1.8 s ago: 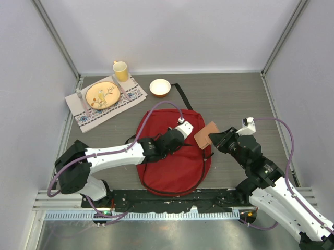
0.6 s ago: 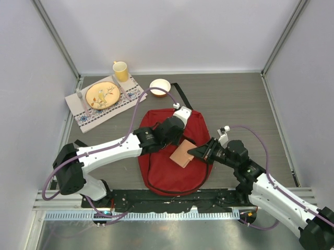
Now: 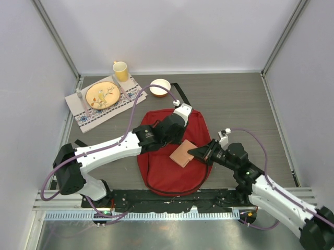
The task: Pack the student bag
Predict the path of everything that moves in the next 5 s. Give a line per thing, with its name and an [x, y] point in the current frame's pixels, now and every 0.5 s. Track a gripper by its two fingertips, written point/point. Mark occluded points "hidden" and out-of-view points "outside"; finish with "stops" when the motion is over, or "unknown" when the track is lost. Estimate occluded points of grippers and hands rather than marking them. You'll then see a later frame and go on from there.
red backpack: [174, 152] [175, 152] [175, 152] [175, 152] [175, 152] [179, 151] [190, 149] [192, 147] stops
tan leather wallet: [183, 154] [212, 142] [219, 141] [218, 141] [217, 141] [217, 140] [215, 139] [202, 142] [196, 143] [196, 139] [198, 136]
robot's left gripper: [179, 132]/[183, 134] [170, 130]/[182, 141] [170, 137]/[181, 149] [169, 134]/[178, 142] [175, 139]/[175, 139] [182, 142]/[182, 142] [193, 129]/[193, 129] [192, 129]/[192, 129] [190, 130]/[190, 130] [189, 131]/[189, 131] [191, 132]/[191, 132]
robot's right gripper: [189, 151]/[189, 152] [217, 142]/[218, 143] [221, 141]/[222, 142] [221, 141]/[221, 142] [219, 141]/[220, 142] [219, 141]/[220, 142] [222, 137]/[223, 137] [204, 144]/[205, 145] [198, 143]/[199, 144] [201, 139]/[201, 140] [201, 134]/[201, 134]

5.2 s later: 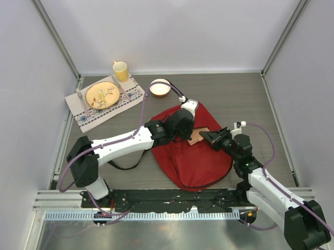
tan leather wallet: [198, 135] hidden hidden hidden [196, 127] hidden hidden hidden hidden hidden hidden
robot's left gripper: [192, 132]/[192, 132] [191, 132]/[191, 132] [191, 130]/[191, 130] [192, 129]/[192, 129] [191, 129]/[191, 129] [191, 130]/[191, 130] [189, 131]/[191, 131] [188, 139]/[195, 141] [180, 135]/[194, 140] [180, 142]/[191, 146] [186, 146]/[188, 147]
robot's right gripper: [201, 133]/[201, 134] [196, 129]/[196, 130] [193, 125]/[194, 125] [194, 123]/[198, 129] [196, 130]/[197, 132] [193, 128]/[193, 128] [204, 129]/[207, 132] [212, 139]/[217, 142] [212, 140]/[217, 143] stops

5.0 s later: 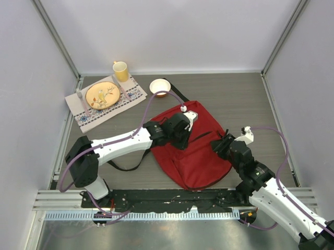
robot's left gripper: [187, 146]/[188, 147] [188, 147]/[188, 147] [179, 137]/[187, 141] [150, 145]/[164, 142] [158, 145]/[170, 137] [162, 143]/[168, 138] [166, 139]/[166, 139] stops
robot's right gripper: [211, 142]/[216, 145] [210, 142]/[215, 145] [207, 139]/[213, 141] [192, 135]/[198, 135] [185, 140]/[190, 139] [182, 142]/[188, 140] [174, 146]/[181, 143] [173, 143]/[181, 140] [173, 143]/[178, 141] stops

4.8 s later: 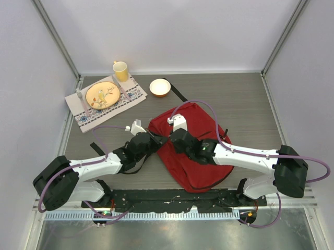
red backpack: [192, 147] [192, 147] [192, 147] [191, 147] [190, 147] [190, 147] [190, 147] [190, 147] [189, 148] [182, 150] [176, 152]
robot's left gripper: [166, 138]/[166, 138] [167, 138]/[167, 138] [167, 138]/[167, 138] [165, 137]/[165, 137] [163, 137]/[163, 137] [166, 145]/[173, 138] [171, 151]/[176, 145] [175, 148]/[176, 146] [172, 146]/[172, 146] [157, 152]/[157, 152] [152, 153]/[152, 153]
robot's right gripper: [175, 141]/[177, 141] [173, 140]/[176, 139] [176, 139]/[176, 139] [182, 135]/[182, 135] [186, 133]/[186, 133] [184, 136]/[184, 136] [184, 136]/[184, 136] [183, 139]/[183, 139] [183, 139]/[183, 139] [187, 134]/[187, 134] [196, 135]/[196, 135]

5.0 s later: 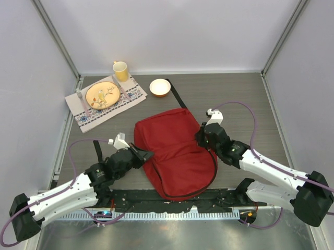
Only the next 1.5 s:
red backpack: [176, 153] [176, 151] [177, 150] [176, 146]
robot's left gripper: [152, 153]/[152, 153] [152, 152]/[152, 152] [154, 151]/[154, 151] [153, 134]/[153, 134]
robot's right gripper: [197, 135]/[197, 135] [203, 133]/[203, 133] [206, 132]/[206, 132] [208, 131]/[208, 131]

